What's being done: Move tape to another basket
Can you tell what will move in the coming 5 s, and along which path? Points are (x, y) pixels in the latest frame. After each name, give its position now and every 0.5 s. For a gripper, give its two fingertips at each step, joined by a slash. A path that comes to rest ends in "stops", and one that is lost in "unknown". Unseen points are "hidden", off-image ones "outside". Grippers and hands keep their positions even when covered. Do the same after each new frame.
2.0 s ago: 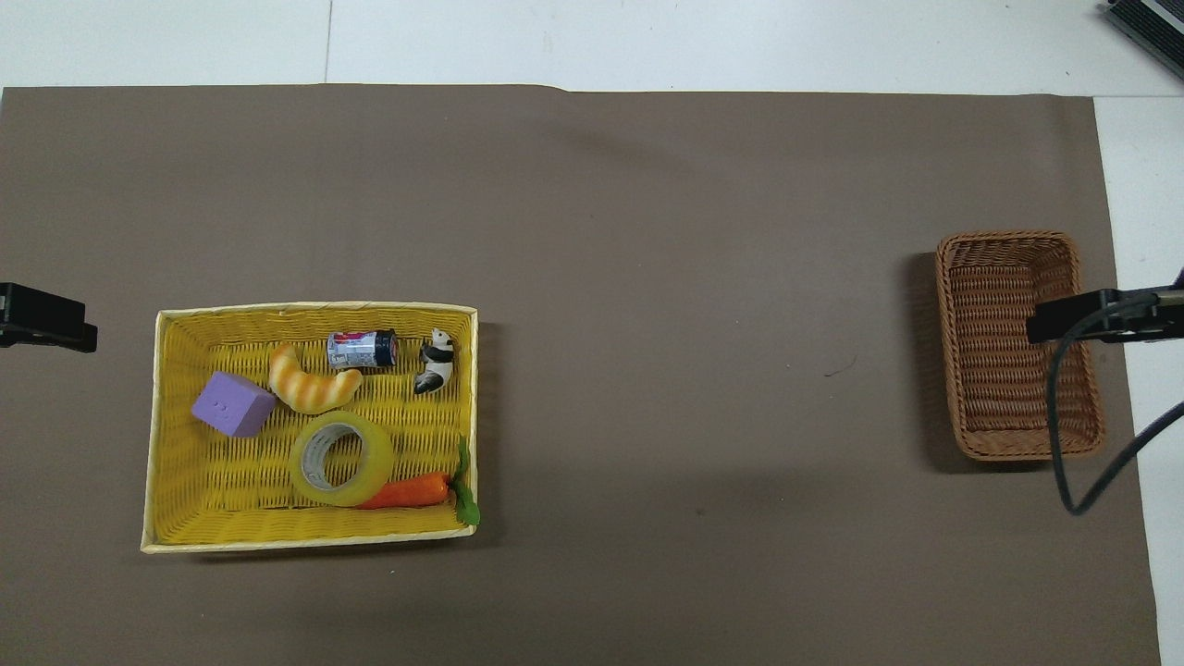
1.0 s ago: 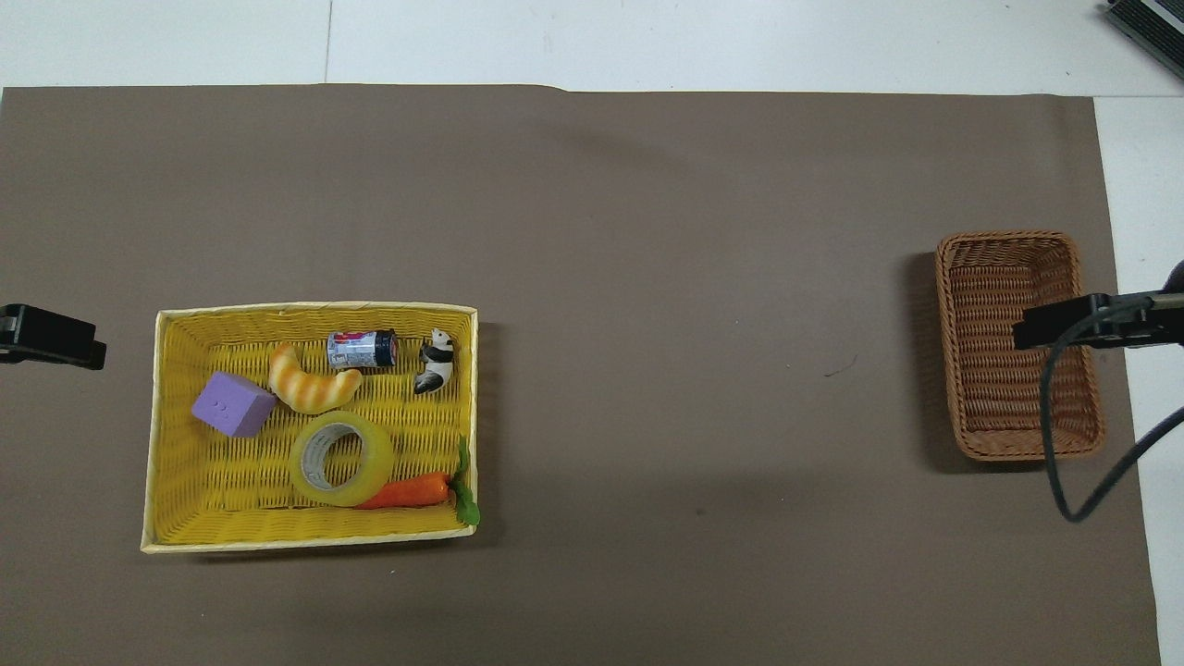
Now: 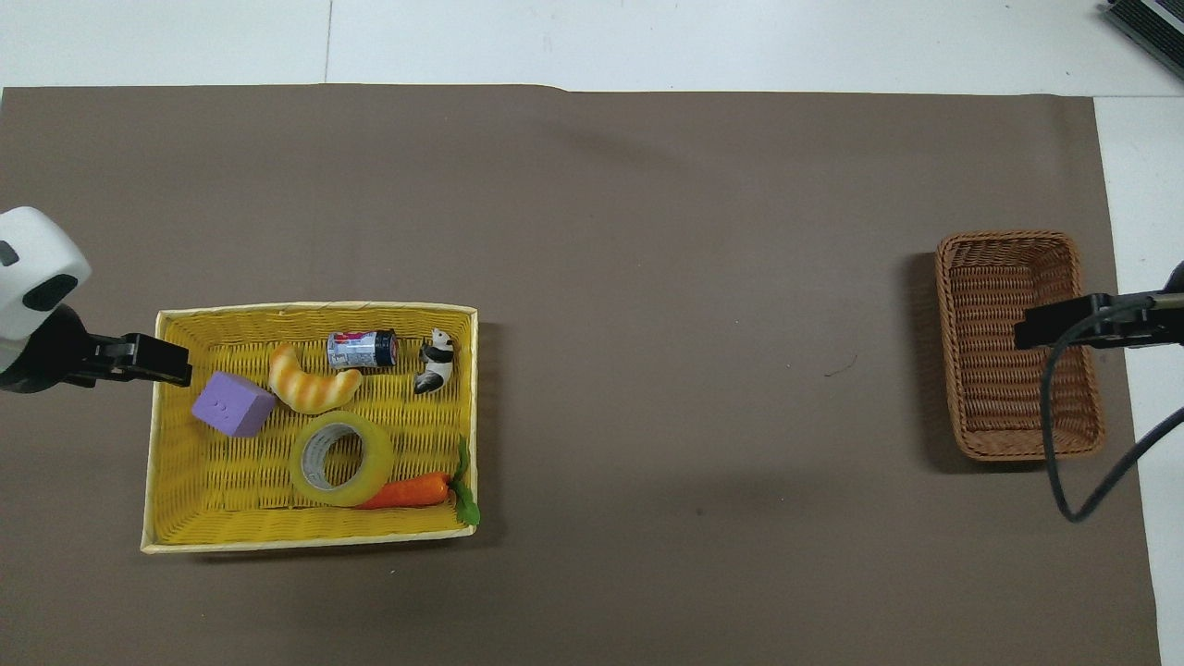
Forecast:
yellow tape roll: (342, 459) (342, 459) (342, 459) (344, 456) (324, 428) (299, 376) (383, 364) (528, 378) (618, 427) (643, 415) (663, 394)
robot's left gripper: (178, 373)/(87, 374) (273, 407)/(198, 410) (331, 453)/(266, 460) (333, 471)/(307, 476) (303, 438)/(287, 441) (268, 381)/(251, 384) (367, 363)/(349, 362) (502, 375)/(483, 371) (590, 416)/(570, 410) (612, 401)/(592, 396) (632, 387)/(612, 386)
robot's right gripper: (1129, 331)/(1025, 333) (1129, 331)/(1025, 333) (1129, 331)/(1025, 333) (1129, 331)/(1025, 333) (1129, 331)/(1025, 333) (1119, 329)/(1015, 332) (960, 317)/(868, 333) (805, 357)/(725, 370) (743, 366)/(674, 370) (740, 377)/(676, 386) (740, 377)/(677, 389)

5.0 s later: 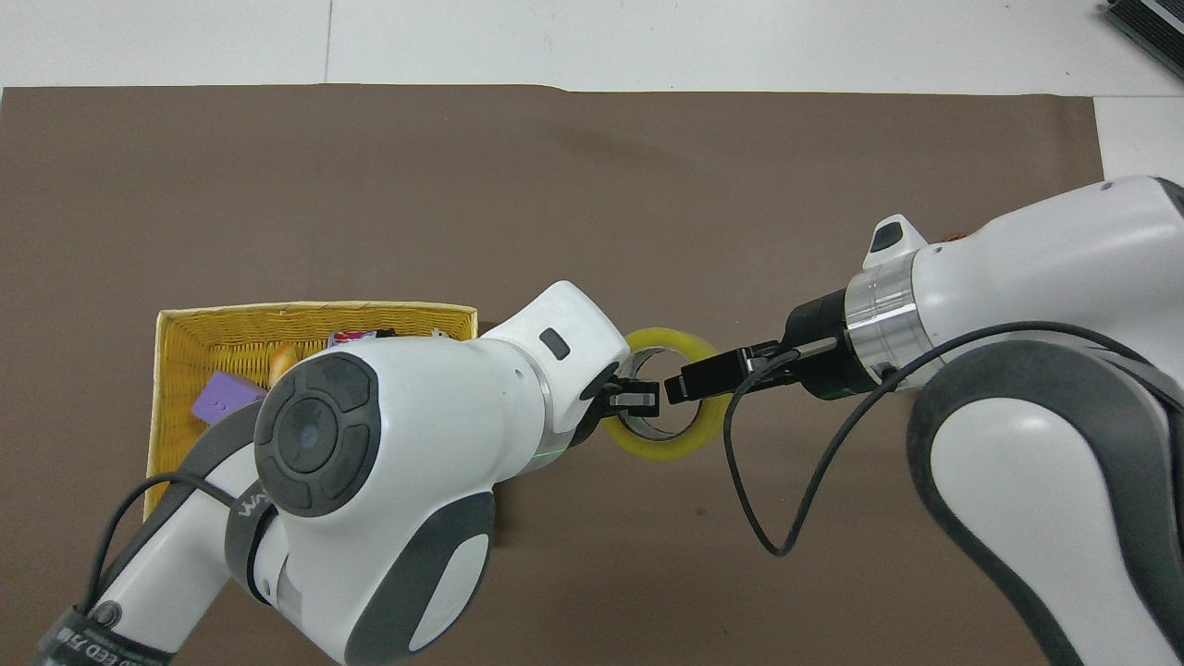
yellow tape roll: (662, 394) (672, 386) (677, 385) (672, 381) (698, 371) (823, 367) (942, 345) (1001, 331) (1014, 336) stops
robot's left gripper: (632, 387)/(611, 386) (646, 381)/(626, 383) (654, 367)/(603, 376) (633, 357)/(557, 387) (527, 313)/(470, 369) (485, 316)/(426, 371) (374, 303)/(299, 333) (236, 284)/(147, 289) (183, 287)/(88, 297) (150, 322)/(52, 332) (109, 352)/(8, 354)
robot's right gripper: (740, 377)/(677, 389) (720, 384)/(683, 390) (701, 386)/(700, 386) (684, 382)/(684, 382) (730, 374)/(730, 374) (843, 368)/(843, 368) (962, 331)/(962, 331) (1010, 329)/(1010, 329) (1019, 339)/(1019, 339) (1014, 343)/(1011, 343) (1048, 324)/(1011, 324)

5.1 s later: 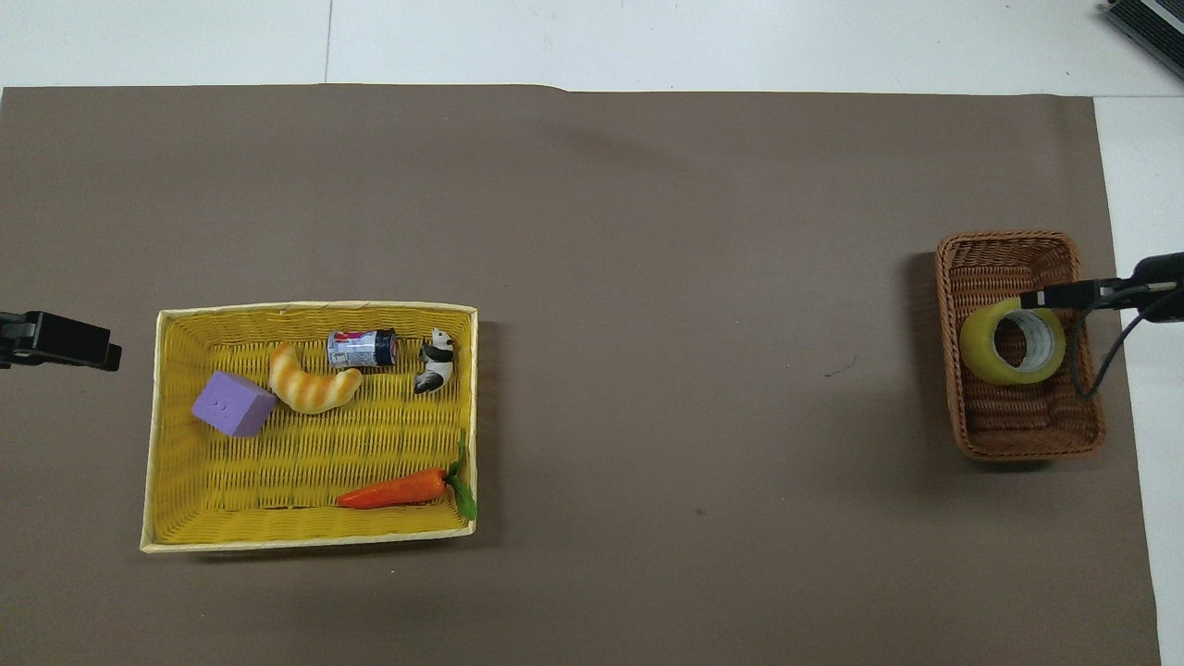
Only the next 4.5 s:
robot's left gripper: (107, 356)/(4, 355) (104, 364)/outside (99, 363)/outside (92, 362)/outside (90, 362)/outside outside (0, 369)/outside (118, 364)/(8, 369) stops
robot's right gripper: (1074, 295)/(1026, 295) (1051, 242)/(981, 240) (1014, 277)/(932, 265) (1126, 316)/(1024, 300) (1143, 347)/(1038, 335) (1148, 336)/(1042, 330) (1147, 332)/(1040, 327) (1151, 349)/(1042, 345) stops

